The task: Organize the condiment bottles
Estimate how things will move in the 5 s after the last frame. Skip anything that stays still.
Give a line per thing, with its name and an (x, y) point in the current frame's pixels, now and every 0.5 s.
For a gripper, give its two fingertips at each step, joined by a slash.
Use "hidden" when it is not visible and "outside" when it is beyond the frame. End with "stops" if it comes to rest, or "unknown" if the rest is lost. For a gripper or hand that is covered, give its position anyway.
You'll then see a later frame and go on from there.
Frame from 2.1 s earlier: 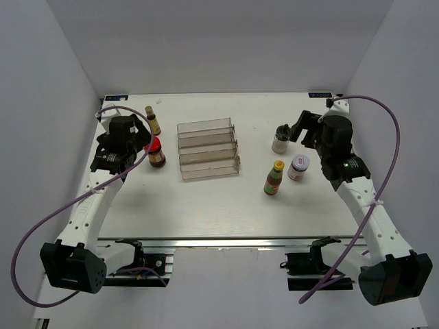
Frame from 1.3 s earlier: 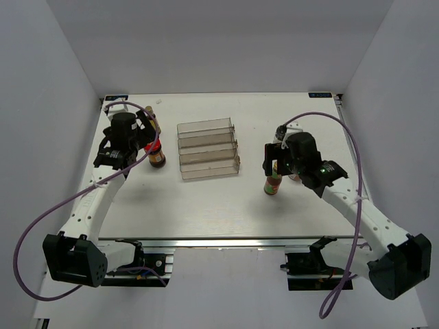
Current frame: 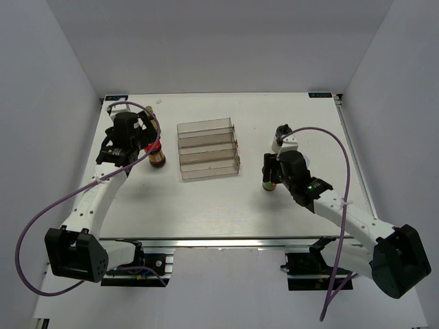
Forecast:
red sauce bottle with yellow cap: (272, 175) (272, 175) (259, 144) (237, 125) (222, 113) (222, 116) stops
slim bottle with yellow label: (153, 121) (153, 121) (153, 121) (153, 121) (153, 121) (153, 121) hidden (153, 121) (153, 121) (155, 119) (161, 114)
robot's left gripper: (132, 142)/(153, 131) (132, 142)/(153, 131) (132, 142)/(153, 131) (131, 141)/(152, 131) (130, 138)/(150, 127) (131, 138)/(151, 128) (132, 135)/(153, 125) (132, 125)/(153, 116) (138, 119)/(158, 113) (145, 113)/(159, 110) (148, 111)/(155, 110)
robot's right gripper: (263, 169)/(279, 167) (268, 166)/(279, 164) (254, 135)/(265, 132) (222, 101)/(232, 98) (214, 101)/(223, 97) (214, 105)/(223, 101) (216, 111)/(225, 108) (213, 103)/(231, 97) (224, 93)/(245, 86) (235, 108)/(256, 102) (241, 108)/(264, 103)

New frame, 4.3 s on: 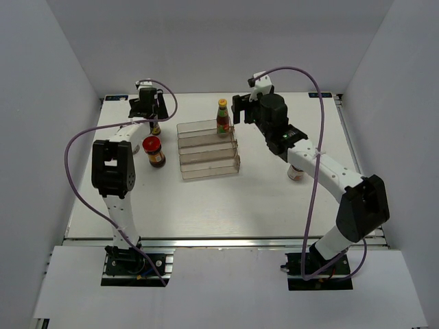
slim bottle with yellow label: (153, 121) (159, 116) (164, 110) (175, 107) (178, 114) (181, 121) (183, 127) stops
black-lidded shaker with white contents: hidden hidden hidden (281, 139) (281, 139) (281, 139) (281, 139) (281, 139) (281, 139) (271, 138) (251, 135)
robot's left gripper: (143, 117)/(160, 113) (148, 111)/(156, 110) (148, 107)/(155, 106) (168, 94)/(176, 94) (178, 109)/(186, 109) (181, 115)/(188, 115) (171, 115)/(192, 115) (162, 99)/(185, 97) (144, 127)/(167, 120) (140, 129)/(162, 121) (137, 131)/(159, 122)
robot's right gripper: (233, 106)/(254, 100) (239, 109)/(261, 104) (247, 115)/(269, 110) (258, 123)/(281, 121) (263, 125)/(286, 124) (266, 127)/(289, 127) (270, 129)/(293, 130) (274, 133)/(295, 135) (274, 134)/(293, 137) (275, 132)/(290, 134) (252, 124)/(268, 123)

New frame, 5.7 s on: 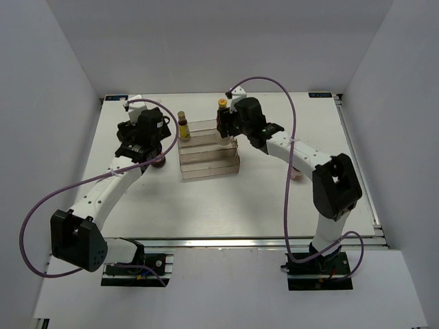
black-lidded shaker with white contents: (224, 132) (224, 134) (225, 137) stops
black-lidded clear glass shaker: (128, 141) (128, 141) (128, 141) (128, 141) (126, 140) (124, 139) (125, 139) (125, 132) (138, 116) (175, 117) (182, 133)
robot's left gripper: (136, 136)/(159, 127) (135, 138)/(157, 128) (122, 142)/(142, 129) (118, 145)/(137, 133) (113, 141)/(131, 131) (110, 135)/(128, 126) (111, 133)/(129, 125) (114, 135)/(127, 128) (112, 101)/(127, 93) (168, 113)/(184, 110) (171, 122)/(188, 119)
robot's right gripper: (218, 127)/(232, 122) (219, 132)/(233, 127) (216, 138)/(233, 130) (217, 122)/(236, 114) (232, 121)/(253, 114) (234, 122)/(255, 116) (237, 121)/(258, 115) (240, 124)/(261, 118) (246, 128)/(268, 123) (256, 132)/(279, 130) (257, 132)/(281, 131)

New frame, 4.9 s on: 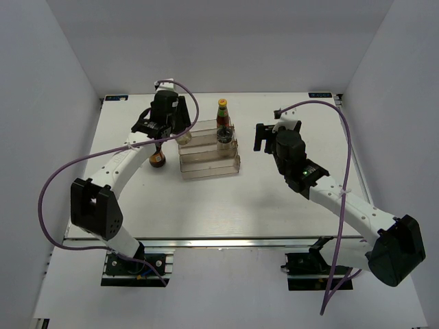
black-lidded clear glass shaker: (182, 132) (185, 139) (186, 141) (186, 145) stops
dark sauce jar with red lid: (155, 152) (155, 152) (155, 152) (155, 152) (155, 152) (155, 152) (155, 152) (155, 152) (155, 153) (156, 154) (167, 146)
robot's left gripper: (170, 121)/(187, 118) (175, 129)/(191, 127) (177, 131)/(192, 129) (178, 135)/(193, 133) (175, 136)/(195, 134) (159, 128)/(182, 122) (138, 145)/(159, 136) (142, 150)/(162, 142) (145, 151)/(161, 145) (146, 153)/(162, 147) (154, 145)/(172, 141)

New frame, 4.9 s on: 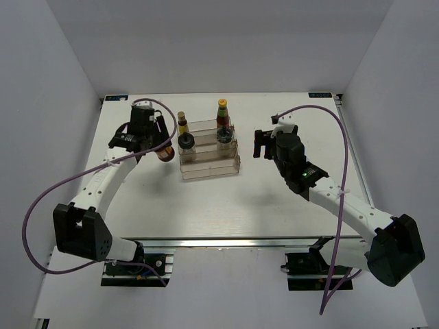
dark sauce jar with red lid: (161, 147) (192, 144) (215, 147) (226, 151) stops
small jar with white lid: hidden (298, 168) hidden hidden (298, 168) (298, 168) (298, 168) (297, 168) (297, 169) (269, 150) (233, 134)
robot's left gripper: (151, 145)/(168, 141) (177, 141)/(196, 141) (214, 143)/(231, 148) (218, 143)/(235, 148) (220, 146)/(237, 152) (219, 139)/(240, 146) (188, 120)/(213, 122) (142, 137)/(165, 130) (141, 138)/(164, 131) (144, 139)/(167, 132) (138, 140)/(160, 131)
robot's right gripper: (255, 140)/(278, 137) (257, 141)/(279, 139) (264, 144)/(287, 143) (268, 147)/(291, 148) (277, 152)/(300, 155) (287, 157)/(309, 162) (290, 160)/(311, 166) (290, 162)/(307, 167) (291, 163)/(307, 167) (283, 144)/(299, 145) (227, 134)/(242, 125)

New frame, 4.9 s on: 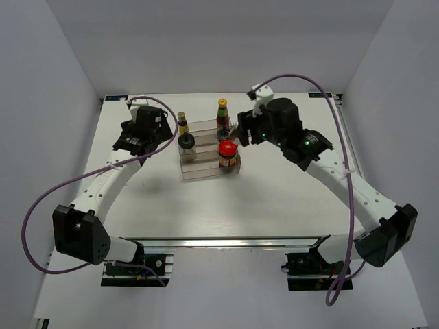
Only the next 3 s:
small jar with white lid: (240, 131) (194, 154) (192, 157) (191, 161) (190, 165) stops
robot's left gripper: (141, 139)/(163, 131) (127, 148)/(148, 136) stops
robot's right gripper: (235, 132)/(251, 125) (188, 158)/(200, 147) (185, 157)/(196, 147) (183, 162)/(195, 153) (181, 165)/(196, 153) (185, 140)/(203, 127) (276, 142)/(298, 144)

